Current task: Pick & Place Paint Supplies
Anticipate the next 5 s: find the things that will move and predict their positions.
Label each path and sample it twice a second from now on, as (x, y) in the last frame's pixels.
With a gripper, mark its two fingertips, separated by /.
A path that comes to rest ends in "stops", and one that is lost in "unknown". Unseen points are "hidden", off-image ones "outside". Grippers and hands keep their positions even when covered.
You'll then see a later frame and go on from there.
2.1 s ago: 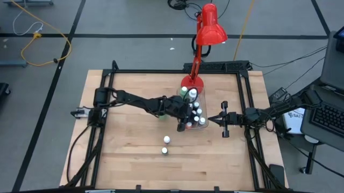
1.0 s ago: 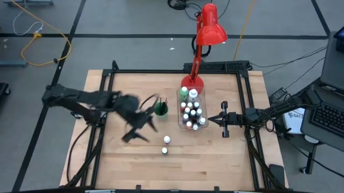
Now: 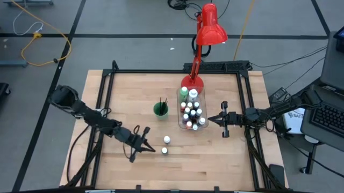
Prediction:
dark green paint bottle: (164, 152) (164, 152) (156, 167) (145, 180) (144, 180) (148, 178) (151, 175) (155, 171) (159, 169) (162, 166) (165, 164)
light purple paint bottle: (167, 140) (167, 140) (167, 140) (167, 140) (167, 140) (167, 140) (167, 140) (167, 140) (167, 140) (169, 138) (181, 130)
robot's left gripper: (155, 152)/(155, 152) (164, 150)/(160, 158) (169, 149)/(163, 159) (165, 154)/(159, 162) (169, 148)/(165, 157) (170, 136)/(166, 149) (170, 133)/(167, 146) (169, 133)/(166, 145) (169, 130)/(167, 142) (170, 135)/(169, 138) (184, 123)/(183, 127)

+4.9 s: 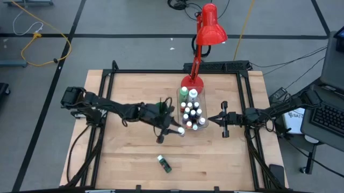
dark green paint bottle: (164, 164) (168, 162) (171, 159) (174, 157) (176, 155) (180, 152) (182, 151) (185, 149) stops
light purple paint bottle: (181, 132) (181, 120) (184, 122) stops
robot's left gripper: (182, 130)/(180, 133) (183, 116)/(182, 120) (184, 119)/(184, 122) (183, 114)/(182, 124) (165, 130)/(163, 139) (151, 127)/(151, 127) (149, 129)/(149, 130) (149, 131)/(148, 132) (147, 134)/(146, 135) stops
robot's right gripper: (209, 119)/(209, 119) (209, 119)/(209, 119) (208, 119)/(208, 119) (208, 119)/(208, 119) (208, 119)/(208, 119) (208, 117)/(208, 117) (193, 140)/(193, 140) (186, 162)/(186, 162) (190, 156)/(192, 152) (189, 153)/(193, 145) (186, 154)/(190, 146)

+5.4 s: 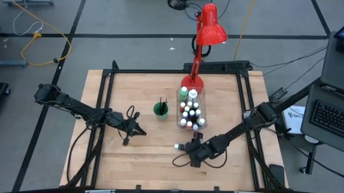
dark green paint bottle: (184, 147) (179, 150) (173, 150) (178, 145) (177, 143) (176, 141) (176, 137) (174, 132) (185, 121) (188, 116) (187, 115)
robot's left gripper: (147, 134)/(146, 135) (147, 134)/(146, 135) (148, 135)/(147, 135) (152, 140)/(152, 141) (172, 140)/(167, 151) (179, 138)/(174, 148) (179, 136)/(177, 140) (176, 132)/(174, 136) (187, 115)/(186, 119) (197, 115)/(195, 118) (194, 115)/(192, 119)
robot's right gripper: (187, 154)/(188, 147) (183, 153)/(184, 148) (177, 154)/(176, 148) (180, 147)/(179, 141) (179, 145)/(178, 139) (178, 143)/(178, 137) (178, 141)/(177, 135) (183, 140)/(184, 131) (197, 142)/(197, 141) (202, 140)/(202, 138) (202, 139)/(202, 138)

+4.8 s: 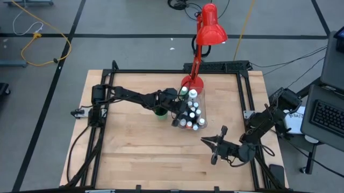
robot's left gripper: (194, 115)/(193, 118) (195, 113)/(192, 120) (182, 111)/(178, 121) (136, 116)/(136, 117) (130, 108)/(130, 108) (134, 108)/(134, 108) (134, 108)/(134, 108) (133, 109)/(133, 109) (134, 108)/(134, 108) (134, 112)/(134, 112) (136, 112)/(136, 112)
robot's right gripper: (202, 140)/(202, 139) (201, 138)/(201, 136) (200, 138)/(201, 137) (194, 129)/(194, 128) (210, 113)/(210, 113) (217, 107)/(217, 107) (219, 104)/(219, 104) (219, 107)/(219, 107) (222, 107)/(222, 107) (219, 108)/(219, 108) (218, 103)/(218, 103)

